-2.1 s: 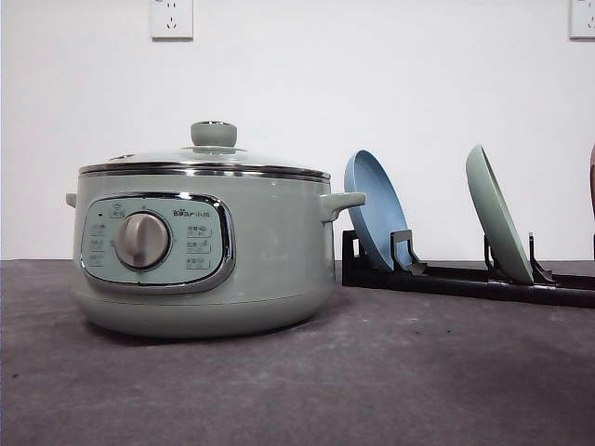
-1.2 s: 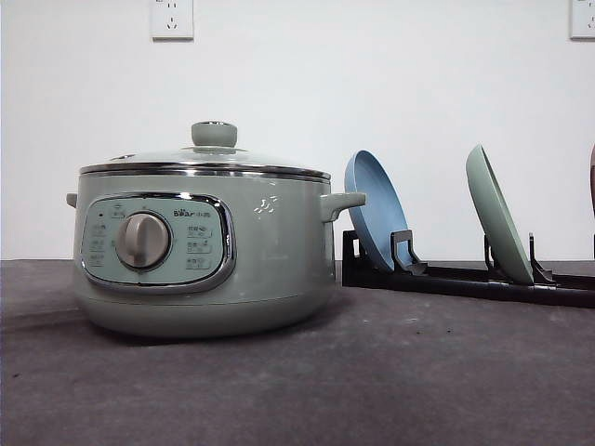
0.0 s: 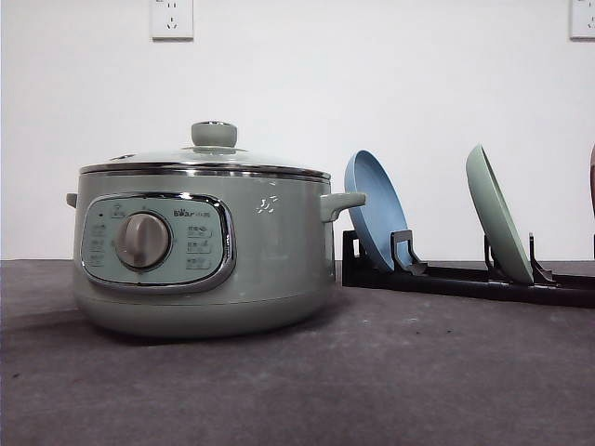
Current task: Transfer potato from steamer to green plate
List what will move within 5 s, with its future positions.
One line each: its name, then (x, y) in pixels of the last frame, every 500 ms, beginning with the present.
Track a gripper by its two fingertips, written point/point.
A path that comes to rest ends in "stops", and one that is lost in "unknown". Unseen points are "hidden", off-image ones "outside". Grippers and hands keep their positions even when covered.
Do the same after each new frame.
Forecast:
green plate: (500, 216) (500, 216) (500, 216) (500, 216) (500, 216) (500, 216) (500, 214) (496, 179) (490, 57) (530, 27) (552, 77)
right gripper: outside outside (483, 0)/(540, 32) (434, 96)/(496, 128) (446, 136)/(504, 163) (457, 150)/(489, 164) (465, 156)/(482, 158) (464, 151)/(478, 151) outside outside outside

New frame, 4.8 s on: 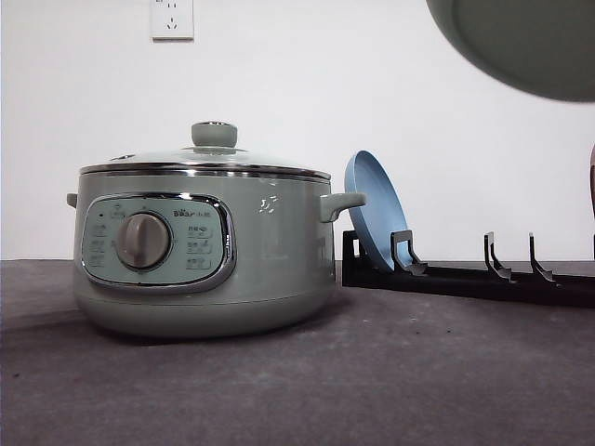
green plate: (553, 9) (550, 211) (542, 329) (527, 360) (519, 369) stops
left gripper: outside outside outside outside outside outside outside (73, 4)/(144, 0) (144, 58)/(216, 30) (182, 125)/(249, 109) (192, 141)/(248, 130)
right gripper: outside (497, 312)/(509, 295) (473, 342)/(487, 323) (425, 380)/(455, 354) (436, 300)/(476, 284) (506, 104)/(543, 119) outside outside outside outside outside

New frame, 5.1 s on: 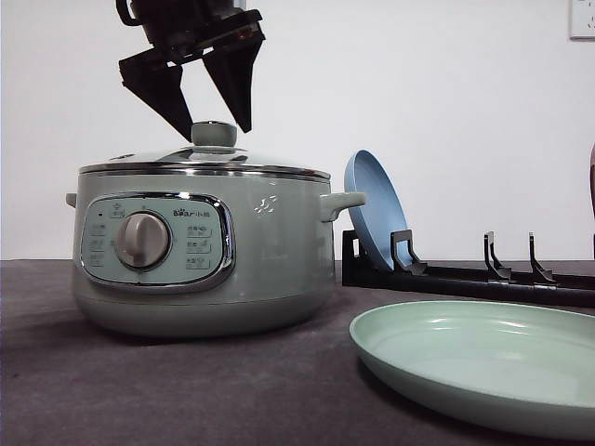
glass steamer lid: (205, 156) (205, 156) (205, 155) (201, 141) (188, 107) (91, 110) (30, 114) (20, 114) stops
left gripper: (193, 142)/(247, 132) (196, 145)/(239, 140) (197, 146)/(234, 144) (192, 129)/(230, 128) (178, 86)/(219, 87) (84, 89)/(124, 92) (20, 94)/(62, 96) (10, 95)/(53, 97) stops
right gripper: outside outside outside outside outside outside outside outside outside (160, 168)/(219, 181) (170, 219)/(221, 225)

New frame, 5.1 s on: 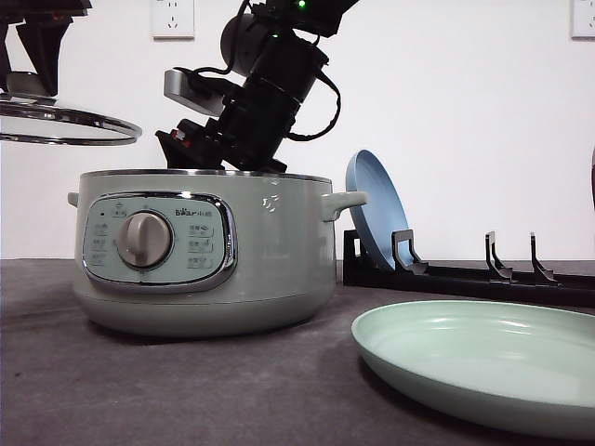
glass steamer lid: (20, 114) (20, 114) (20, 114) (20, 114) (20, 114) (20, 114) (20, 114) (20, 114) (20, 114) (20, 114) (40, 113)
orange-brown potato: hidden hidden (229, 129) hidden hidden (560, 150) (521, 278) (518, 324) (521, 337) stops
left gripper: (10, 95)/(53, 97) (10, 95)/(53, 97) (10, 95)/(53, 97) (10, 95)/(53, 97) (10, 95)/(54, 97) (10, 95)/(54, 97) (10, 95)/(54, 97) (10, 95)/(54, 97) (10, 95)/(54, 97) (10, 95)/(54, 97) (30, 93)/(72, 95)
right gripper: (172, 229)/(221, 234) (189, 249)/(221, 248) (198, 159)/(235, 157) outside outside (523, 166)/(574, 168) (467, 293)/(524, 293) (463, 337)/(523, 334) (456, 264)/(519, 272) (443, 149)/(503, 175) outside

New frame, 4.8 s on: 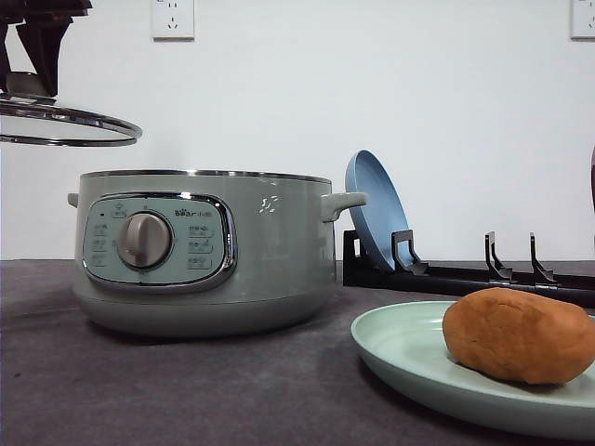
glass steamer lid: (20, 114) (69, 112) (118, 110) (170, 104) (184, 113) (191, 129) (201, 144) (208, 153) stops
left gripper: (10, 95)/(53, 97) (59, 91)/(101, 94) (108, 88)/(149, 91) (158, 79)/(202, 80) (172, 88)/(218, 89) (181, 108)/(225, 109) (192, 131)/(233, 131) (199, 144)/(239, 143) (198, 147)/(238, 146) (191, 144)/(245, 138) (162, 69)/(230, 52)

